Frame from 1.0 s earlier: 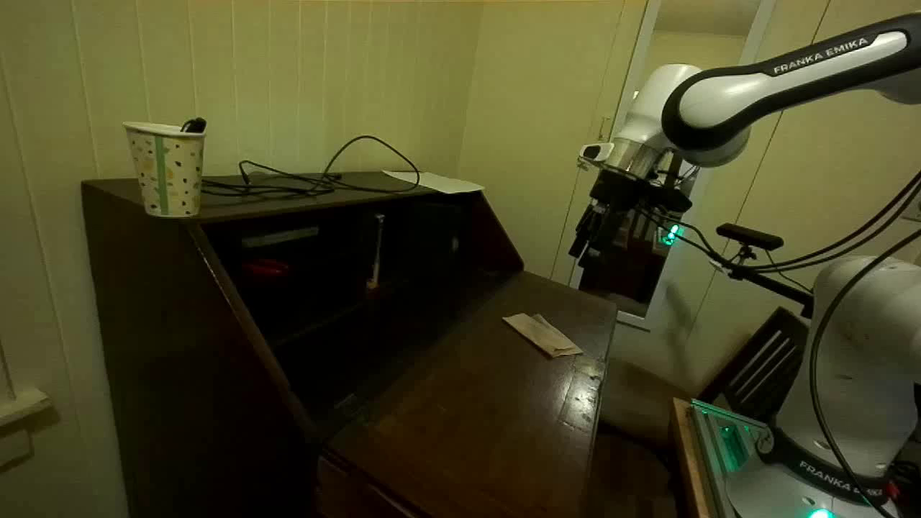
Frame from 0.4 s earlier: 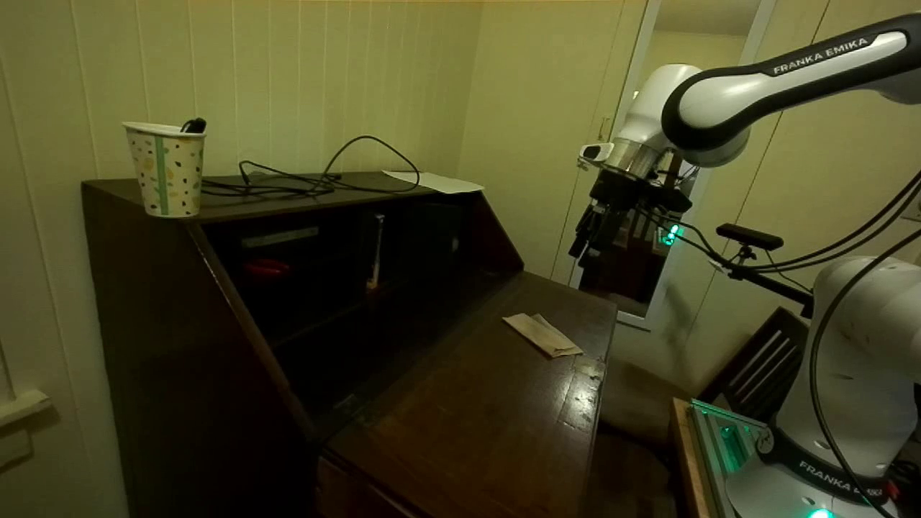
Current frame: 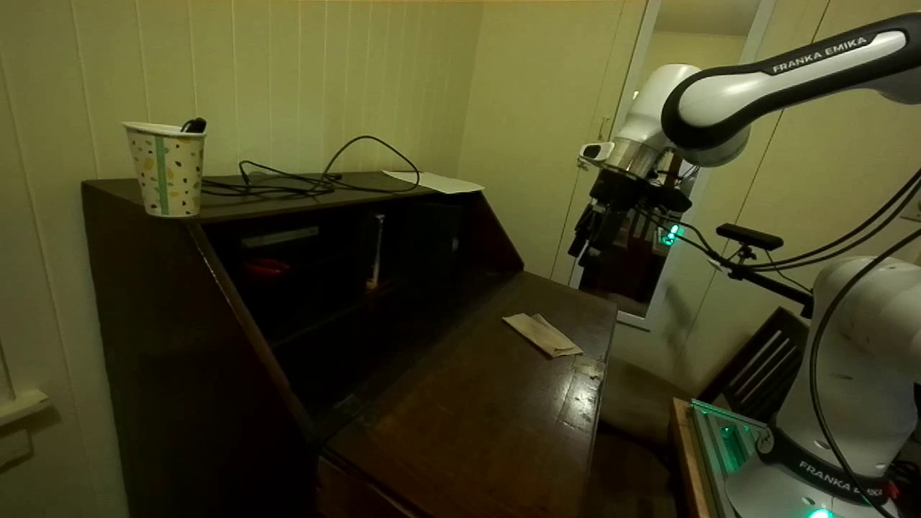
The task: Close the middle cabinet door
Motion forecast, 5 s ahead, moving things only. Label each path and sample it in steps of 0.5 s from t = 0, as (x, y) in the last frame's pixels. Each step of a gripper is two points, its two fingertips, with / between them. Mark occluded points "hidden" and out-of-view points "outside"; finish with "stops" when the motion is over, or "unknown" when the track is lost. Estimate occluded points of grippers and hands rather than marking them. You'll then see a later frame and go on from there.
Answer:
gripper: (573, 255)/(582, 266) (574, 239)/(598, 249) (559, 200)/(566, 212) (557, 193)/(558, 204) (545, 189)/(535, 201) (509, 194)/(497, 201) (504, 198)/(493, 205) (497, 189)/(488, 198) (478, 186)/(472, 195) (483, 199)/(476, 207) (476, 207)/(469, 215)

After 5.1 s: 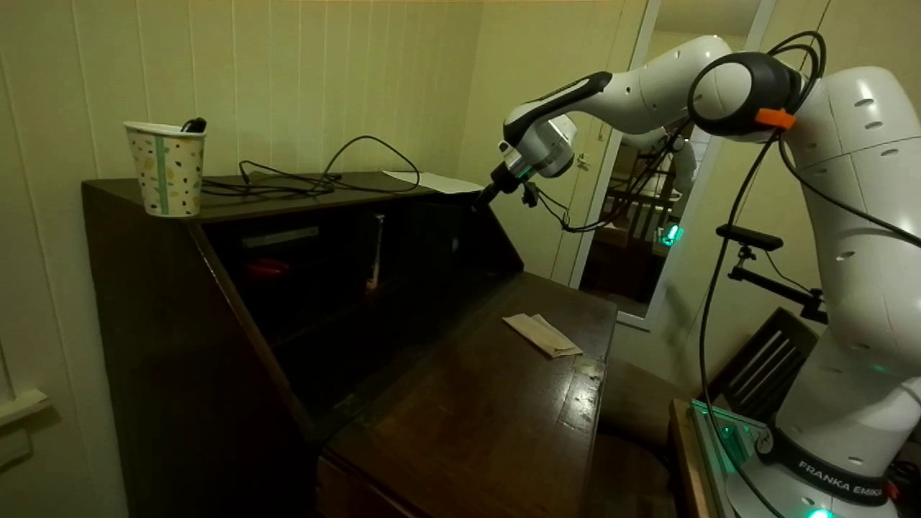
small dark wooden cabinet door: (440, 239) (440, 240) (440, 241) (438, 244) (431, 246) (426, 247) (424, 248) (417, 248) (405, 248) (397, 247) (396, 246)
gripper: (474, 208)/(468, 216) (461, 208)/(455, 215) (453, 214)/(451, 218) (451, 214)/(456, 211) (442, 228)/(445, 223) (425, 219)/(425, 221) (424, 218)/(425, 221) (420, 228)/(428, 228) (407, 221)/(409, 230) (400, 229)/(397, 242) (446, 223)/(443, 235)

